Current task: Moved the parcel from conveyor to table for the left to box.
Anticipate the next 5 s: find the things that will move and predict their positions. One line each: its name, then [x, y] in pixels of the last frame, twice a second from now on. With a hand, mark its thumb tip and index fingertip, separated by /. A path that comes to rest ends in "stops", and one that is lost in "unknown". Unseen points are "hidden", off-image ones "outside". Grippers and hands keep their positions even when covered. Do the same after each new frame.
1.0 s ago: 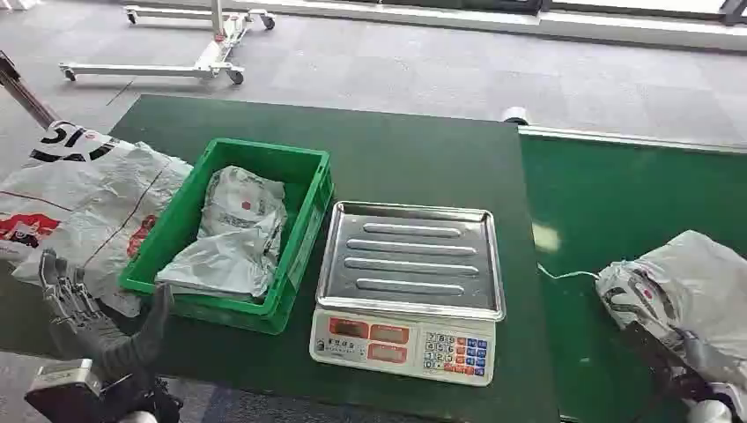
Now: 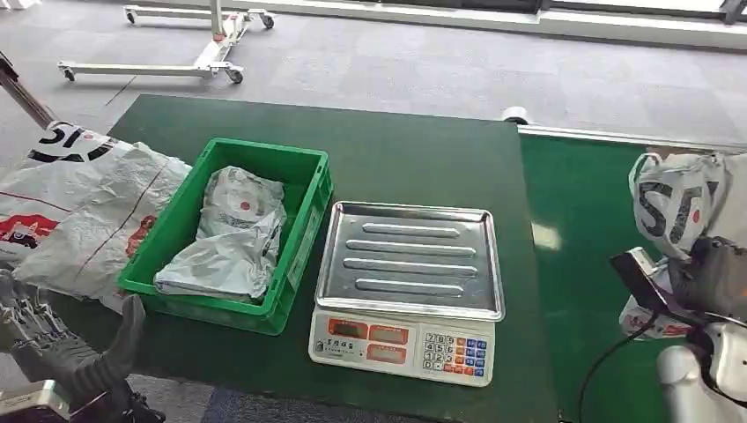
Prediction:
white plastic parcel with red and black print: [696, 234] [663, 226] [467, 255] [444, 243] [421, 231] [402, 224] [396, 235] [390, 246] [399, 248] [411, 249] [424, 250]
left robot hand: [134, 298]/[6, 275] [138, 299]/[7, 278] [159, 294]/[42, 265] [173, 288]/[61, 255] [186, 282]/[80, 245] [198, 276]/[96, 236] [203, 271]/[102, 230] [208, 266]/[108, 224] [264, 277]/[192, 238] [332, 292]/[295, 255] [401, 307]/[398, 273]
right robot hand: [678, 264]/[700, 242] [608, 261]/[628, 235] [439, 324]/[440, 296] [422, 300]/[422, 270] [406, 277]/[403, 244] [402, 258]/[394, 216] [451, 256]/[420, 183] [499, 254]/[445, 149] [540, 251]/[491, 132] [578, 249]/[542, 119] [617, 246]/[593, 105]

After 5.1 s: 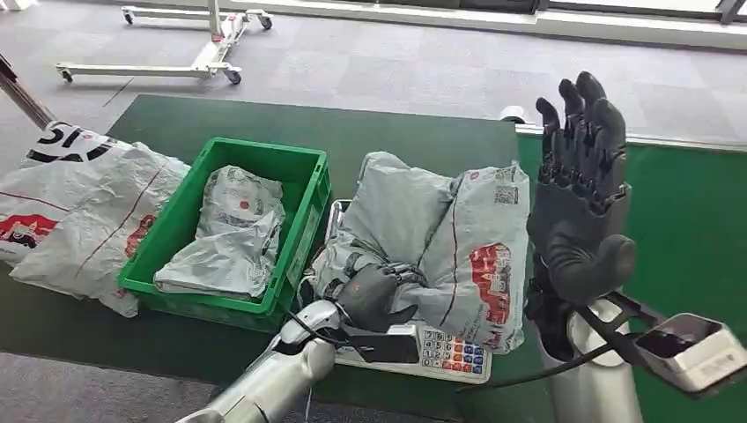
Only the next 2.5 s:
white plastic parcel with red and black print: [426, 250] [390, 214] [292, 144] [202, 125] [138, 138] [176, 178]
left robot hand: [414, 310]/[419, 277] [362, 258]/[352, 236] [253, 186]/[223, 171] [187, 173]/[154, 154] [172, 174]/[138, 134] [249, 222]/[201, 165]
right robot hand: [624, 245]/[603, 103] [628, 245]/[614, 112] [631, 245]/[623, 116] [629, 247]/[622, 122] [624, 251]/[617, 129] [614, 257]/[606, 136]

